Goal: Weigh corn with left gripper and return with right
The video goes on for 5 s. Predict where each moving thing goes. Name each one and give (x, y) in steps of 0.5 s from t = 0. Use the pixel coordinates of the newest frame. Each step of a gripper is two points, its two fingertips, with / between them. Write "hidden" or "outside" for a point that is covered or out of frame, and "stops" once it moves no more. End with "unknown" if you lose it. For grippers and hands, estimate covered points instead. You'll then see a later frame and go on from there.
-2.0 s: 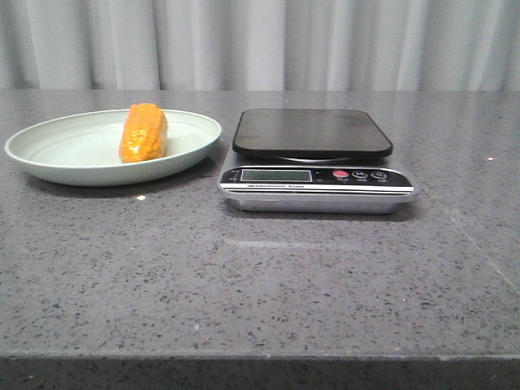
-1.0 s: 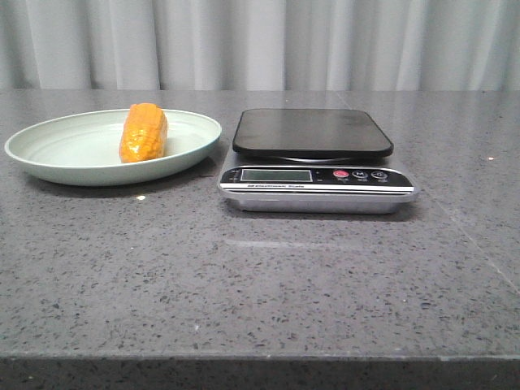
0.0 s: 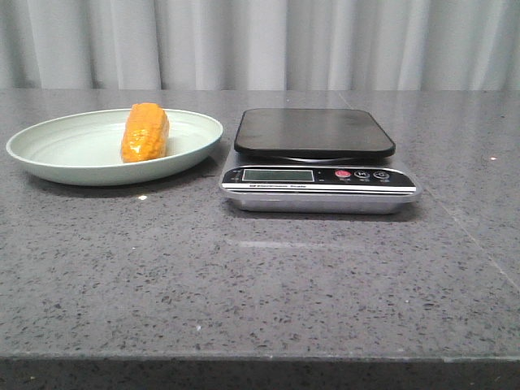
orange corn cob: (144, 133) (144, 133) (144, 133) (144, 133) (142, 134) (212, 100) (291, 65) (296, 108) stops
left gripper: outside outside (1, 11)/(24, 15) (88, 111)/(172, 112) (105, 152)/(174, 149) (183, 124)/(246, 121) (266, 86)/(326, 86) (264, 116)/(332, 118) (267, 54)/(346, 50) outside outside

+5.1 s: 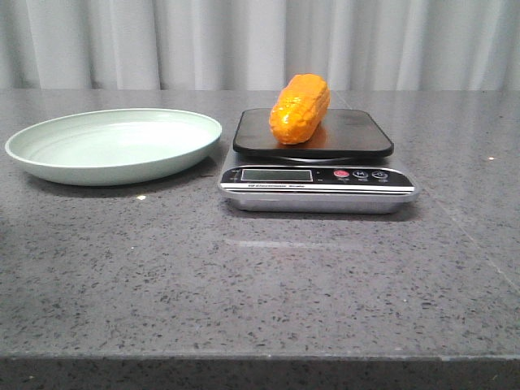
orange corn cob: (300, 109) (300, 109) (300, 109) (300, 109) (300, 109) (300, 109) (300, 109) (300, 109) (300, 109) (276, 112) (198, 123)
right gripper: outside outside outside outside outside outside outside (270, 0)/(358, 11) (261, 79)/(343, 88) (250, 125)/(312, 129) (182, 117)/(252, 124)

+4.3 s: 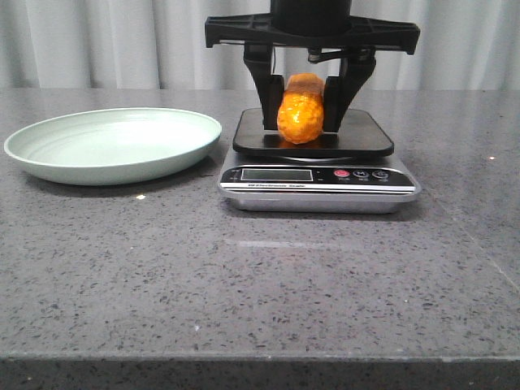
orange corn cob: (301, 109) (223, 119) (145, 130) (81, 138) (72, 139) stops
right gripper: (271, 128)/(331, 131) (204, 119)/(271, 126) (136, 111)/(211, 120) (83, 105)/(163, 116) outside outside outside outside outside outside outside

